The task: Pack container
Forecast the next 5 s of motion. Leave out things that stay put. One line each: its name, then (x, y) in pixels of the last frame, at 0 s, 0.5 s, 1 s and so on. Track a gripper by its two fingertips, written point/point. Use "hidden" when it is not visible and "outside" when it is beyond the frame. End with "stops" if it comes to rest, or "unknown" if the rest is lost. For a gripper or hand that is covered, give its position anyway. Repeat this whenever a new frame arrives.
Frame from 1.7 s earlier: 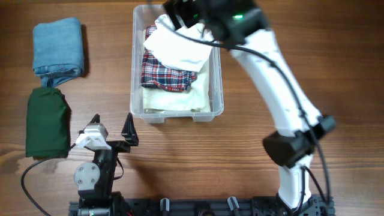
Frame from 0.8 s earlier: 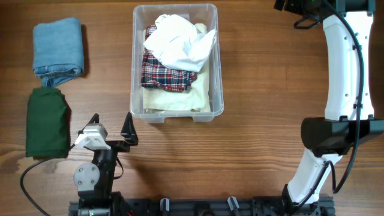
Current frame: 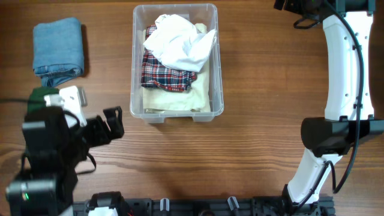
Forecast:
dark green folded garment: (47, 122) (47, 122) (47, 122) (47, 122) (47, 122) (47, 122) (47, 122) (47, 122) (48, 122) (60, 107) (83, 88)
robot's left gripper: (86, 115)/(120, 109) (83, 119)/(115, 105) (61, 131)/(90, 119) (46, 127)/(74, 116) (49, 128)/(75, 122) (48, 121)/(74, 120) (36, 128)/(62, 125) (50, 129)/(59, 128) (58, 128)/(59, 128) (64, 113)/(65, 113) (74, 94)/(76, 94)

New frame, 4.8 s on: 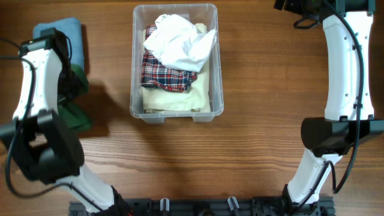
dark green folded garment: (67, 98) (106, 73) (169, 54) (159, 58) (164, 66) (165, 77) (170, 85) (176, 92) stops
robot's left gripper: (67, 103)/(68, 103) (101, 79)/(102, 79) (147, 56)/(148, 56) (158, 53)/(159, 54) (165, 66)/(166, 66) (164, 76)/(164, 77) (164, 83)/(167, 85) (170, 86)/(178, 93) (187, 92)/(198, 100) (198, 97)/(203, 100) (198, 100)/(198, 100)

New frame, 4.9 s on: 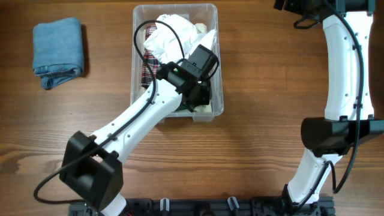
robot's left gripper: (198, 97)/(198, 97) (198, 108)/(198, 108) (188, 106)/(188, 106) (168, 103)/(170, 103) (155, 104)/(156, 104) (153, 96)/(154, 96) (130, 67)/(156, 65) (68, 37)/(97, 30) (66, 49)/(90, 47) (68, 54)/(93, 56) (64, 53)/(89, 54)

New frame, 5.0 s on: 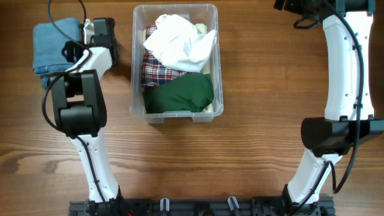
folded blue jeans: (58, 52) (41, 55) (41, 56) (62, 47) (89, 41) (111, 34) (141, 33) (195, 43) (206, 53) (204, 59) (202, 62)
robot's left gripper: (64, 53)/(89, 54) (53, 64)/(63, 64) (58, 65)/(60, 65) (68, 52)/(71, 52) (85, 49)/(89, 48) (89, 38)/(92, 37) (130, 41)/(132, 40) (178, 54)/(179, 54) (189, 60)/(191, 59) (190, 64)/(191, 63) (188, 66)/(190, 65)

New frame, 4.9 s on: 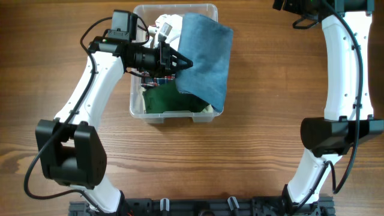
folded blue jeans: (204, 61) (192, 64) (185, 68) (181, 70) (178, 71) (176, 71) (177, 69) stops
robot's left gripper: (189, 66)/(191, 65) (178, 67)/(179, 65) (167, 78)/(168, 76) (158, 83)/(166, 77) (142, 70)/(153, 65) (162, 56)/(177, 56) (175, 64)/(190, 66) (176, 62)/(191, 64) (159, 55)/(184, 58) (124, 77)/(162, 83) (96, 110)/(137, 113)

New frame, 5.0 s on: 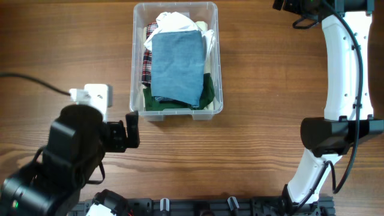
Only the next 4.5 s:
robot's left gripper: (96, 110)/(137, 113) (79, 93)/(115, 87) (90, 99)/(124, 100) (101, 109)/(132, 111) (105, 114)/(135, 115) stops
robot's right gripper: outside/(313, 8) outside/(313, 8) outside/(313, 8) outside/(313, 8) outside/(313, 8) outside/(313, 8) outside/(313, 8) outside/(330, 2) (295, 58)/(335, 62) (284, 99)/(317, 100)

